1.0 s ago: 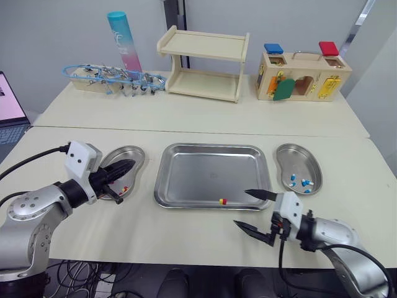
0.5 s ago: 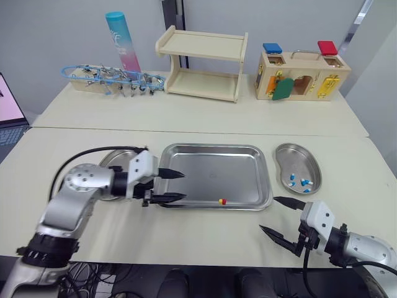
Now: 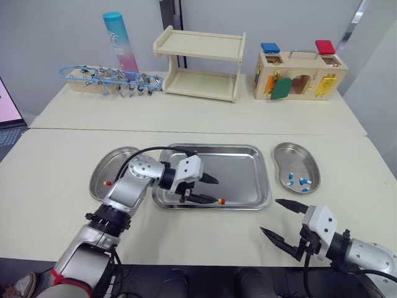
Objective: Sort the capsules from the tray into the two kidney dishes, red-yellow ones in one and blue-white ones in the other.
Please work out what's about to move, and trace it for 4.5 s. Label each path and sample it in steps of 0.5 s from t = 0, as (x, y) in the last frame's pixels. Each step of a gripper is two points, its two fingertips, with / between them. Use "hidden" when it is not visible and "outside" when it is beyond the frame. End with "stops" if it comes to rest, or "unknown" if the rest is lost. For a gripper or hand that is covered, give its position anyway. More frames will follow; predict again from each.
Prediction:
red-yellow capsule: (223, 201) (223, 201) (223, 201) (223, 200) (223, 196) (208, 168) hidden (113, 174) (122, 184) (122, 184)
left gripper: (219, 183)/(218, 200) (221, 185)/(220, 202) (224, 186)/(222, 201) (226, 186)/(225, 201) (226, 190)/(224, 198) (194, 166)/(194, 168) (124, 163)/(126, 165) (107, 166)/(113, 169) (79, 165)/(105, 171) (19, 196)/(53, 201)
right gripper: (275, 200)/(259, 227) (273, 199)/(257, 225) (270, 200)/(254, 226) (268, 200)/(252, 226) (267, 196)/(251, 222) (252, 192)/(239, 221) (222, 190)/(215, 225) (217, 192)/(211, 226) (228, 191)/(221, 225) (265, 184)/(257, 214)

